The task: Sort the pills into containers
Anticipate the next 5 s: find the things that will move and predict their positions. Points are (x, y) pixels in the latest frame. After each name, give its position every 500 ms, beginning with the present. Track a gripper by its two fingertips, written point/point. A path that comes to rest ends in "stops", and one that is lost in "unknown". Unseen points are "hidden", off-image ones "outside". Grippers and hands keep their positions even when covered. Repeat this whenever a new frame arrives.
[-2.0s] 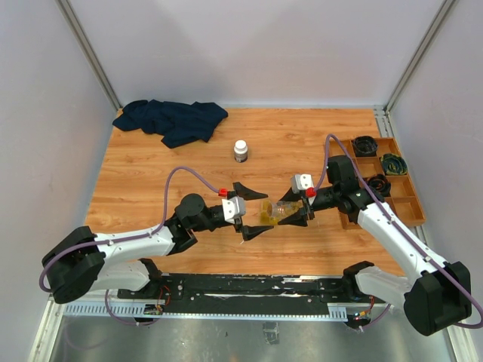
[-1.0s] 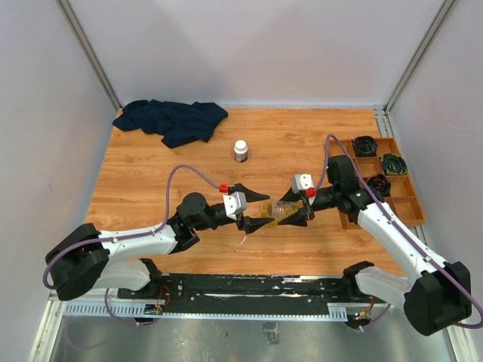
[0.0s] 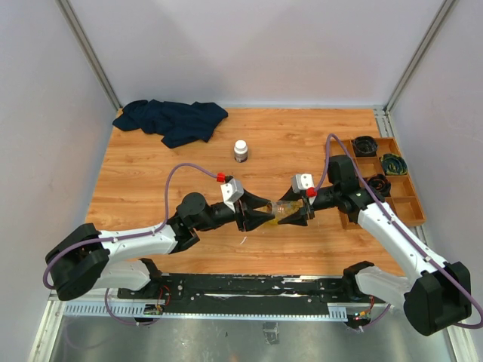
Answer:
robot's left gripper: (271, 203)/(275, 214) (269, 204)/(274, 210) (269, 205)/(274, 207) (268, 203)/(275, 205) (261, 196)/(275, 200) (253, 195)/(266, 221) (266, 196)/(273, 224) (269, 199)/(274, 218) (270, 201)/(274, 216) (271, 203)/(275, 216) (267, 205)/(271, 213)

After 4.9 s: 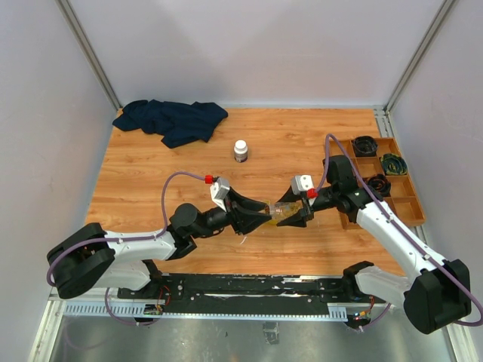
robot's left gripper: (267, 205)/(271, 214) (267, 206)/(271, 211) (262, 200)/(272, 211) (255, 203)/(263, 233) (270, 198)/(273, 224) (271, 200)/(274, 220) (272, 203)/(274, 217) (271, 204)/(275, 213) (270, 202)/(277, 203) (268, 203)/(278, 202) (258, 196)/(273, 200)

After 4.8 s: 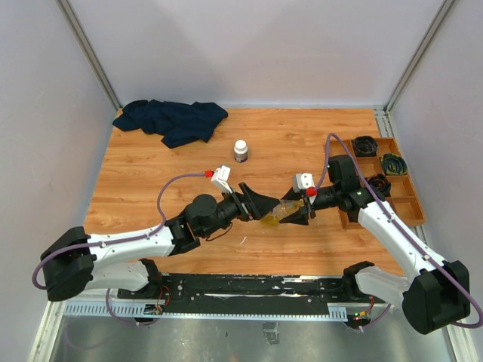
clear pill jar: (286, 207) (286, 208) (286, 208) (286, 208) (286, 208) (286, 208) (287, 208) (287, 207) (287, 207) (287, 207) (294, 196)
small jar lid: (272, 208) (271, 209) (271, 209) (271, 209) (271, 208) (268, 203) (266, 197) (263, 193) hidden hidden hidden
robot's left gripper: (263, 199)/(278, 199) (247, 201)/(260, 230) (266, 197)/(270, 226) (272, 200)/(275, 218) (273, 201)/(275, 214) (271, 201)/(277, 207) (268, 200)/(275, 201) (254, 188)/(262, 188) (199, 201)/(208, 197) (185, 196)/(201, 184) (185, 195)/(205, 181)

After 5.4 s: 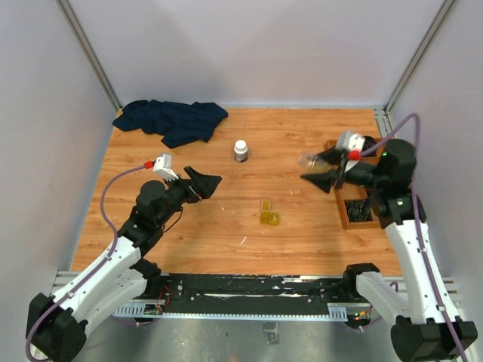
clear pill jar: (314, 163) (352, 103) (365, 94) (340, 119) (309, 168) (285, 207) (281, 211) (279, 213) stops
robot's left gripper: (202, 180)/(219, 175) (210, 178)/(225, 180) (214, 180)/(229, 183) (216, 180)/(230, 186) (212, 182)/(228, 191) (203, 189)/(221, 195) (202, 195)/(219, 201) stops
robot's right gripper: (301, 173)/(307, 157) (340, 118)/(347, 101) (333, 103)/(340, 87) (316, 138)/(324, 120) (289, 204)/(289, 188) (281, 218)/(280, 204) (281, 220)/(280, 207) (281, 222)/(280, 209) stops

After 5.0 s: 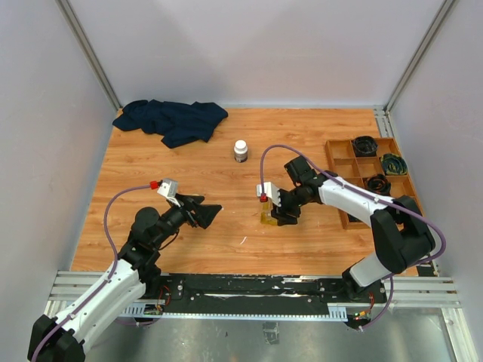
clear pill jar: (276, 213) (276, 213) (275, 213) (277, 209) (281, 199) (292, 178) (294, 181) (293, 181) (293, 181) (292, 184) (291, 191)
small jar lid: (195, 198) (195, 198) (195, 198) (195, 198) (195, 198) hidden hidden hidden hidden hidden (248, 198)
robot's left gripper: (204, 198)/(220, 205) (204, 198)/(220, 205) (204, 198)/(220, 205) (204, 198)/(220, 205) (200, 201)/(217, 203) (191, 201)/(211, 197) (188, 200)/(206, 197) (186, 199)/(201, 197) (188, 198)/(199, 197) (207, 190)/(216, 189) (246, 196)/(248, 201)
robot's right gripper: (278, 224)/(277, 210) (277, 224)/(276, 211) (279, 223)/(278, 210) (278, 224)/(277, 211) (278, 206)/(278, 191) (279, 188)/(282, 171) (279, 189)/(282, 173) (279, 189)/(282, 173) (279, 190)/(282, 173) (278, 196)/(280, 180) (280, 201)/(280, 184)

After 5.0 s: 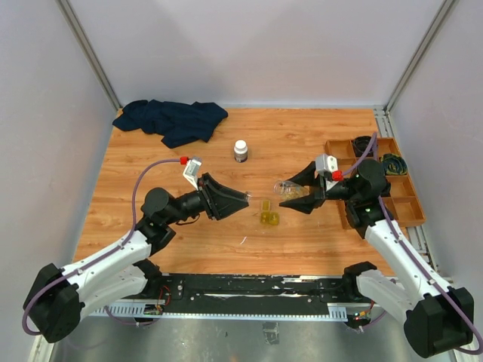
clear pill jar: (291, 191) (288, 196) (285, 199) (285, 199) (284, 200) (284, 200) (282, 200) (280, 199) (280, 198) (281, 198) (278, 202)
small jar lid: (248, 198) (252, 196) (255, 194) (257, 195) (259, 195) (260, 195) (261, 196) (262, 196) (265, 195) stops
robot's left gripper: (246, 196)/(248, 201) (254, 194)/(255, 199) (255, 192)/(256, 197) (257, 193)/(258, 198) (258, 194)/(259, 199) (258, 194)/(260, 198) (258, 193)/(260, 198) (261, 196)/(264, 200) (263, 195)/(266, 198) (264, 194)/(269, 198) (266, 196)/(270, 205)
robot's right gripper: (280, 201)/(280, 184) (277, 206)/(276, 189) (274, 209)/(273, 192) (274, 210)/(273, 193) (274, 211)/(273, 194) (273, 211)/(272, 194) (273, 209)/(273, 192) (270, 211)/(270, 194) (269, 209)/(270, 192) (270, 208)/(271, 192) (269, 214)/(270, 198)

